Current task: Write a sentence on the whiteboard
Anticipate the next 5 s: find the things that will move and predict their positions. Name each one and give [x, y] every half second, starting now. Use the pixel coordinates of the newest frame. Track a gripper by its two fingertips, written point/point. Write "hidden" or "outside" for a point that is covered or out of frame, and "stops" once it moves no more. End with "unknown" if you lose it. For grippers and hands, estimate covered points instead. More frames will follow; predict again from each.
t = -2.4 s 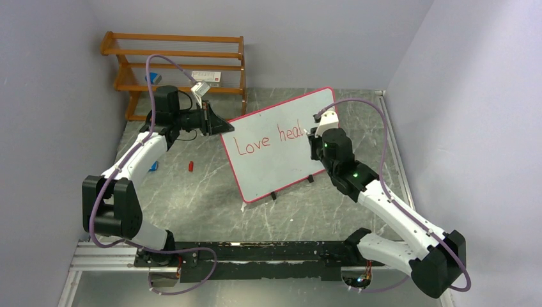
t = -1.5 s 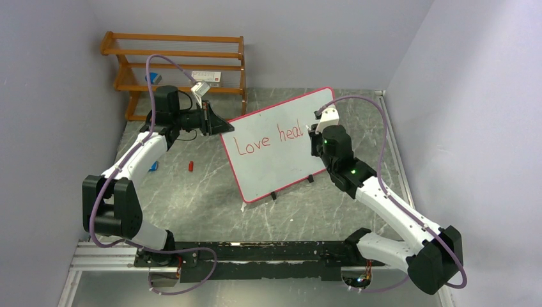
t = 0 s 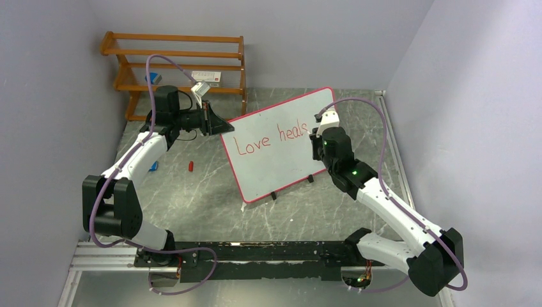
white marker: [313, 138] [313, 140] [314, 140] [321, 138] [320, 139] [320, 139] [323, 137] [324, 133] [323, 129] stops
robot's right gripper: [314, 140]/[316, 139] [313, 141]/[315, 141] [314, 141]/[315, 141] [322, 138]/[324, 138] [321, 140]/[323, 140] [321, 140]/[323, 140] [324, 138]/[326, 138] [323, 133]/[325, 132] [323, 129]/[324, 129] stops

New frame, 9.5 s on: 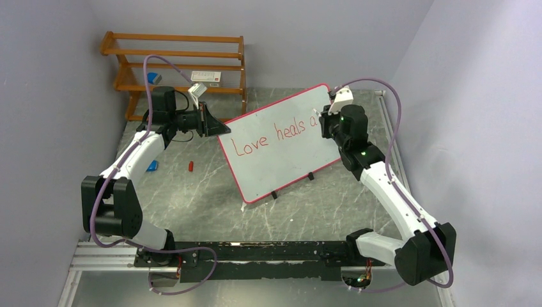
white marker: [322, 117] [322, 117] [322, 125] [323, 128] [325, 128] [326, 123] [324, 115] [324, 116] [324, 120] [326, 126] [327, 127]
robot's right gripper: [322, 117]/[324, 117] [322, 118]/[323, 118] [322, 126]/[324, 126] [324, 130]/[326, 129] [325, 130]/[327, 130] [327, 122]/[328, 122] [324, 115]/[326, 114] [324, 116]/[326, 115] [324, 123]/[326, 122] [326, 129]/[327, 128] [327, 128]/[329, 128]

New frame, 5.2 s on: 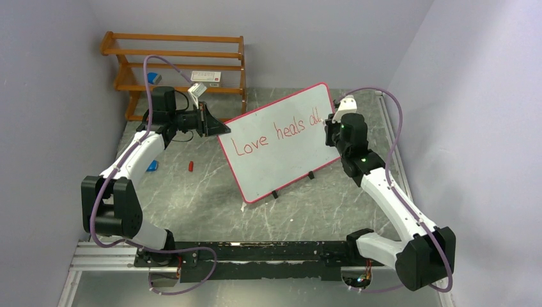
white marker: [328, 126] [330, 126] [330, 126] [332, 125] [339, 124] [342, 127] [343, 130] [344, 133] [344, 137] stops
robot's left gripper: [229, 130]/[229, 130] [229, 130]/[229, 130] [229, 130]/[229, 130] [229, 130]/[229, 130] [230, 130]/[230, 130] [232, 129]/[233, 129] [222, 114]/[232, 118] [177, 116]/[200, 115] [174, 150]/[194, 146] [183, 166]/[194, 164] [187, 171]/[195, 170]
robot's right gripper: [328, 127]/[330, 126] [331, 127]/[333, 127] [330, 128]/[332, 128] [331, 127]/[333, 127] [341, 126]/[343, 126] [343, 129]/[345, 129] [344, 131]/[346, 131] [346, 135]/[348, 135] [346, 140]/[348, 140] stops

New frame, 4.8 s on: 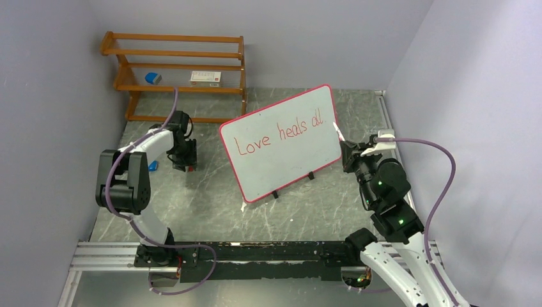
white marker: [342, 138] [343, 137] [342, 138] [341, 138] [330, 141] [318, 144] [307, 147] [295, 149] [284, 151] [278, 155] [276, 157]
red marker cap: [191, 166] [191, 166] [191, 166] [191, 165] [190, 148] [189, 128] [194, 116] [217, 130] [241, 144] [251, 152] [252, 153]
robot's left gripper: [186, 170]/[195, 169] [188, 171]/[194, 171] [188, 171]/[194, 171] [191, 170]/[193, 170] [188, 162]/[190, 162] [186, 143]/[188, 143] [192, 117]/[194, 118] [220, 134]/[221, 136] [236, 151]/[237, 153] stops
robot's right gripper: [344, 140]/[345, 140] [344, 140]/[346, 140] [344, 140]/[345, 140] [342, 140]/[344, 140] [337, 141]/[339, 141] [326, 144]/[328, 143] [309, 151]/[310, 150] [293, 153]/[294, 152] [286, 152]/[287, 150] [282, 157]/[282, 155] [281, 159]/[281, 157]

